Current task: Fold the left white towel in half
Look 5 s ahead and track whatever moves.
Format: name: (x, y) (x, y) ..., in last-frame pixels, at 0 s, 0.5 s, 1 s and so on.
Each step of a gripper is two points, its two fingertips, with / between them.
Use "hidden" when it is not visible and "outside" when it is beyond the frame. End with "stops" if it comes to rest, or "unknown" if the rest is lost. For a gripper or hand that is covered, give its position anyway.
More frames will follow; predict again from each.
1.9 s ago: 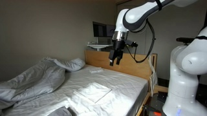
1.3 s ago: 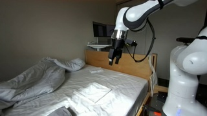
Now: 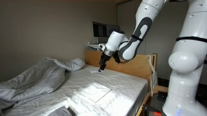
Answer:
gripper: (99, 65)/(99, 72) (99, 63)/(99, 70) (98, 64)/(100, 71) (98, 63)/(103, 71) (97, 58)/(103, 66) (94, 41)/(99, 50) (96, 37)/(101, 46) (97, 46)/(102, 54) (97, 51)/(104, 58) (97, 57)/(104, 64) (98, 58)/(104, 64)

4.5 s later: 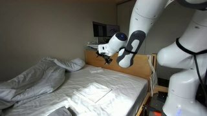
gripper: (97, 57)/(104, 64) (98, 58)/(104, 64) (100, 60)/(105, 67) (107, 65)/(113, 71) (109, 64)/(114, 70) (104, 73)/(110, 78) (103, 76)/(110, 80) (105, 79)/(113, 81) (107, 77)/(115, 80) (107, 77)/(114, 80) (107, 80)/(115, 82)

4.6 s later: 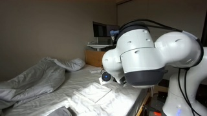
gripper: (107, 77)/(114, 80) (107, 80)/(115, 81) (107, 83)/(115, 84) (109, 93)/(117, 94) (100, 93)/(108, 96) (94, 95)/(102, 98) (101, 96)/(108, 99) (96, 96)/(104, 100) (94, 95)/(101, 99) (95, 94)/(99, 96) (96, 94)/(97, 94)

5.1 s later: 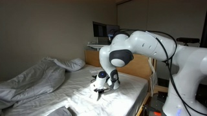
white towel: (94, 91) (98, 93) (103, 95) (106, 96) (106, 96) (106, 97) (106, 97) (104, 96) (100, 95) (99, 94) (98, 94)
gripper: (97, 94)/(97, 94) (101, 97)/(102, 97) (106, 99)/(107, 99) (111, 100)/(111, 100) (113, 99)/(114, 99) (115, 100)/(115, 99) (109, 98)/(110, 98) (104, 97)/(105, 97) (101, 93)/(102, 93) (100, 92)/(101, 92) (99, 92)/(100, 92)

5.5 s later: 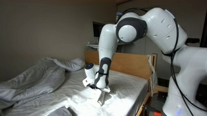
gripper: (96, 91)/(97, 91) (96, 92)/(96, 93) (95, 94)/(95, 95) (93, 95)/(94, 95) (89, 93)/(93, 95) (83, 86)/(89, 91) (82, 80)/(88, 85) (84, 78)/(90, 83) (80, 75)/(86, 80) (88, 77)/(95, 81) (95, 83)/(104, 86)

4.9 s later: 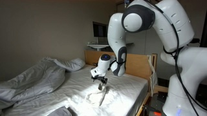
white towel: (96, 95) (96, 95) (96, 95) (96, 95) (96, 95) (96, 96) (96, 96) (96, 95) (95, 92) (96, 92) (98, 91)
gripper: (94, 82)/(102, 85) (98, 84)/(107, 86) (97, 83)/(105, 87) (95, 84)/(103, 90) (96, 86)/(102, 93) (97, 86)/(102, 92) (96, 88)/(98, 91) (98, 86)/(98, 86) (95, 80)/(96, 80) (98, 79)/(98, 79) (103, 81)/(103, 81)

